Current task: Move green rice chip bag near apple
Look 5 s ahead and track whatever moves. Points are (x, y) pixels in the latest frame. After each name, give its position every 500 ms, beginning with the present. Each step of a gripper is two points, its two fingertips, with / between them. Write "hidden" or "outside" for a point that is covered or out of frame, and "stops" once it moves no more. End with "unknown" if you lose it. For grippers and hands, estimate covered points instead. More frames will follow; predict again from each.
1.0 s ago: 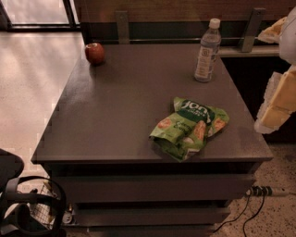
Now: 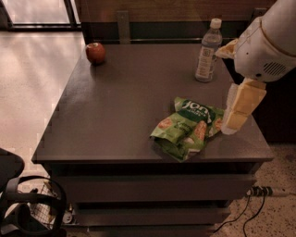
green rice chip bag: (187, 127) (187, 127) (187, 127) (187, 127) (185, 125) (185, 124) (184, 121) (186, 114) (187, 106) (187, 73) (178, 52)
robot gripper: (216, 54)/(227, 132) (200, 82)/(219, 154) (185, 91)/(210, 161) (177, 89)/(201, 158) (169, 93)/(191, 160) (169, 101)/(188, 156) (169, 112)/(183, 150) (171, 106)/(184, 141) (173, 99)/(185, 133) (171, 68)/(188, 100) (162, 47)/(182, 77)

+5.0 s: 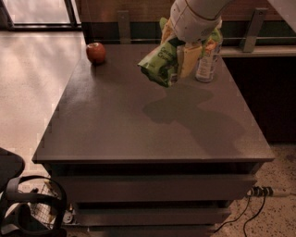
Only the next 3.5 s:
green rice chip bag: (178, 52) (165, 42) (157, 36) (151, 35) (146, 42) (138, 47) (134, 50) (131, 48)
robot gripper: (162, 47)/(182, 77) (152, 38)/(169, 66) (145, 33)/(159, 60) (139, 34)/(152, 60) (136, 41)/(147, 65) (129, 47)/(140, 69) (124, 50)/(136, 71) (120, 47)/(132, 69)

